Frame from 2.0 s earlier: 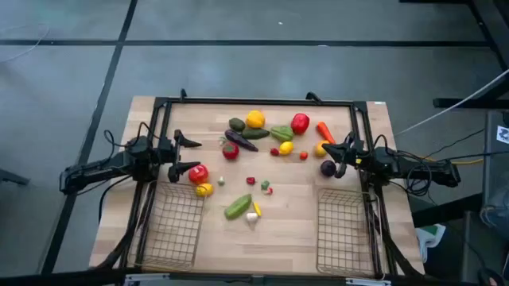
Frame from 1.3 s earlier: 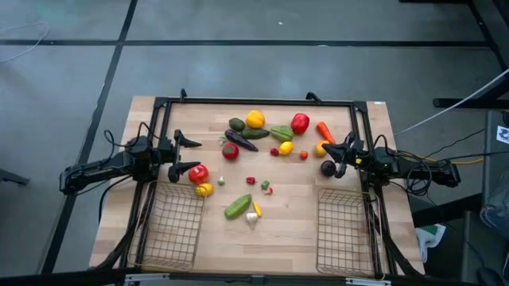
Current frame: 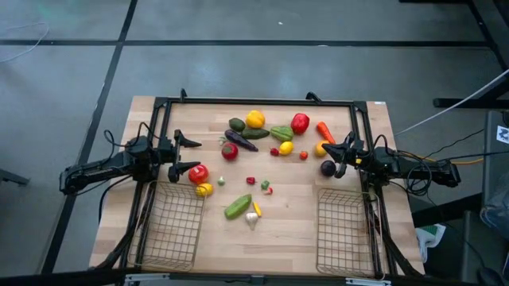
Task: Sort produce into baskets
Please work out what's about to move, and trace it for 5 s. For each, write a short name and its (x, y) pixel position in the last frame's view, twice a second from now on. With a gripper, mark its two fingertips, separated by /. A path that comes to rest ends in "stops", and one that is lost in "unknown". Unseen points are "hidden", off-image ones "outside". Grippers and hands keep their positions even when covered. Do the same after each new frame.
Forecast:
robot's left gripper: (202, 146)/(200, 163) (202, 145)/(200, 159) (198, 137)/(196, 150) (198, 145)/(204, 157) (195, 161)/(203, 172) (197, 164)/(203, 176) (198, 164)/(204, 177) (198, 165)/(204, 177) stops

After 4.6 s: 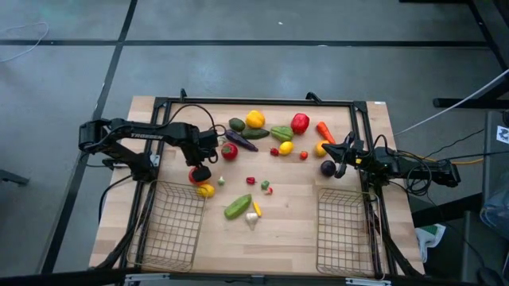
red-orange apple: (199, 176) (198, 172) (197, 168) (196, 164) (187, 178) (180, 195) (183, 203) (187, 207) (188, 208) (187, 208) (191, 211)
robot's left gripper: (200, 168)/(205, 179) (200, 168)/(204, 178) (200, 164)/(204, 173) (196, 157)/(199, 167) (188, 168)/(188, 177) (183, 188)/(181, 198) (184, 199)/(184, 211) (188, 199)/(191, 212) (190, 200)/(193, 213) (189, 203)/(190, 216) (189, 201)/(191, 217)

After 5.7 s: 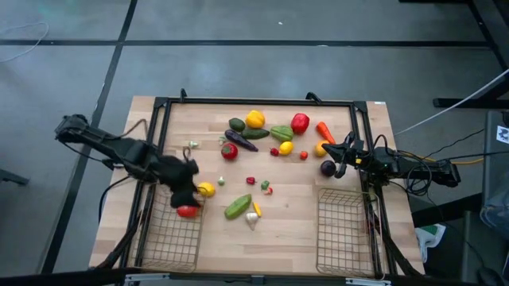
robot's left gripper: (201, 192)/(202, 205) (227, 152)/(232, 161) (239, 135)/(247, 142) (229, 134)/(242, 141) (223, 141)/(238, 147) (224, 144)/(239, 152) (223, 147)/(238, 154) (223, 145)/(237, 154) (229, 145)/(240, 152) (230, 147)/(239, 154) (233, 151)/(241, 158)

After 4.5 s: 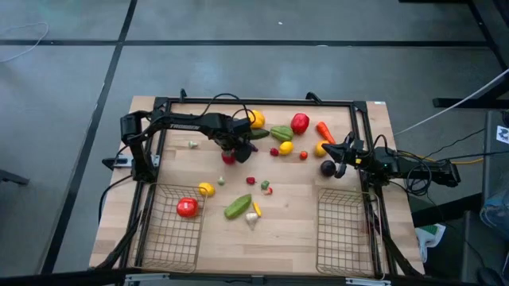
dark red tomato with green stem: (229, 156) (230, 160) (229, 162) (228, 163) (227, 166) (229, 171) (231, 171) (230, 170) (229, 170) (227, 168) (225, 166)
robot's left gripper: (230, 147)/(239, 154) (233, 151)/(241, 158) (236, 153)/(241, 162) (233, 156)/(237, 165) (234, 155)/(237, 168) (228, 162)/(226, 176) (232, 160)/(231, 176) (233, 161)/(233, 178) (231, 160)/(232, 177) (231, 163)/(232, 176) (230, 159)/(231, 172)

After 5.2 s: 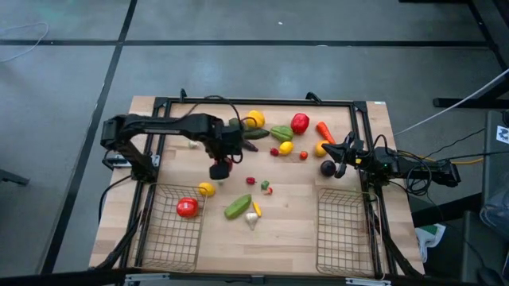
dark red tomato with green stem: (224, 165) (198, 180) (187, 209) (189, 226) stops
robot's left gripper: (225, 157)/(225, 170) (197, 173)/(199, 187) (182, 203)/(187, 217) (184, 219)/(189, 233) (186, 222)/(190, 236) (189, 220)/(193, 235) (189, 219)/(193, 233) (193, 203)/(197, 218) (207, 165)/(213, 178) (218, 151)/(222, 164) (223, 153)/(224, 164)

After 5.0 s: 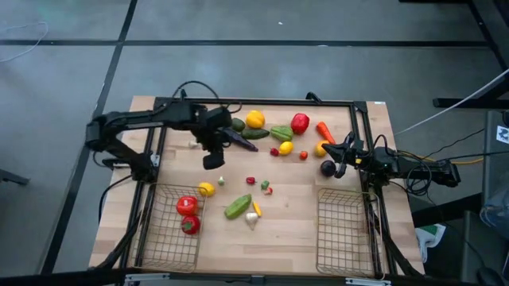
robot's left gripper: (223, 153)/(224, 164) (212, 171)/(213, 181) (212, 180)/(212, 191) (212, 181)/(211, 193) (212, 181)/(211, 193) (212, 179)/(210, 191) (210, 171)/(208, 183) (206, 171)/(205, 183) (199, 175)/(204, 185) (201, 173)/(211, 181) (200, 172)/(210, 180)

